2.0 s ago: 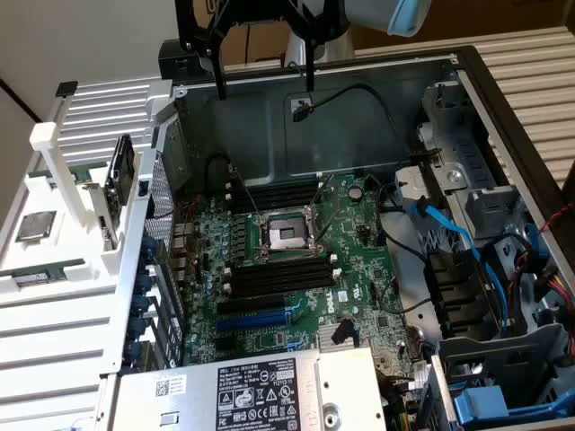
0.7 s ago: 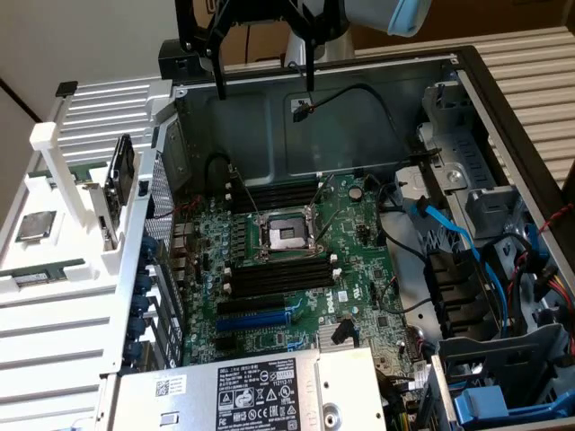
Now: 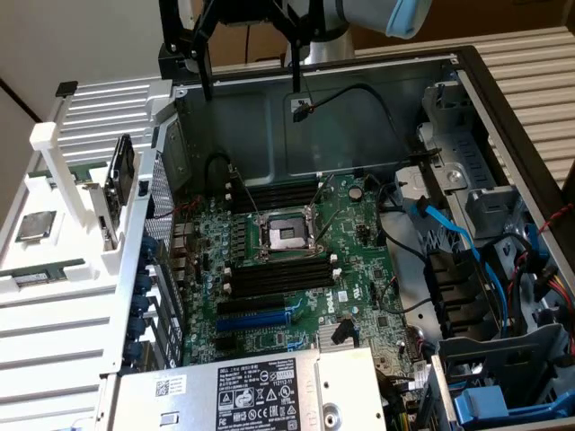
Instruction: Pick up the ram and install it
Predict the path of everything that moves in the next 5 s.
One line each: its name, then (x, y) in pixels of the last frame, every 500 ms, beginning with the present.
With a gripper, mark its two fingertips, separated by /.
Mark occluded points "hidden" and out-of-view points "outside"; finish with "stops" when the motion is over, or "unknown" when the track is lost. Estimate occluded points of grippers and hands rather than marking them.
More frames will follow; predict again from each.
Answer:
black two-finger gripper: (208, 99)/(296, 91) (193, 100)/(280, 92) (173, 103)/(261, 93) (149, 105)/(237, 96) (126, 108)/(214, 98) (104, 110)/(192, 101) (83, 113)/(171, 103) (60, 115)/(147, 104) (36, 118)/(122, 107) (15, 119)/(100, 109) (2, 120)/(79, 109)

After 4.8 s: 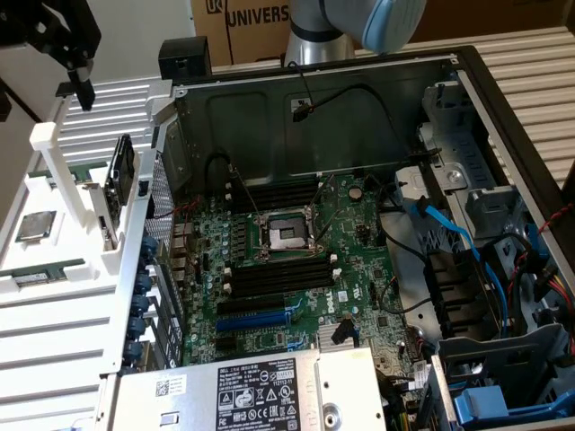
black two-finger gripper: (3, 120)/(87, 110) (1, 120)/(67, 109) (0, 119)/(48, 107) (0, 117)/(31, 106) (0, 116)/(22, 104) outside outside outside outside outside outside

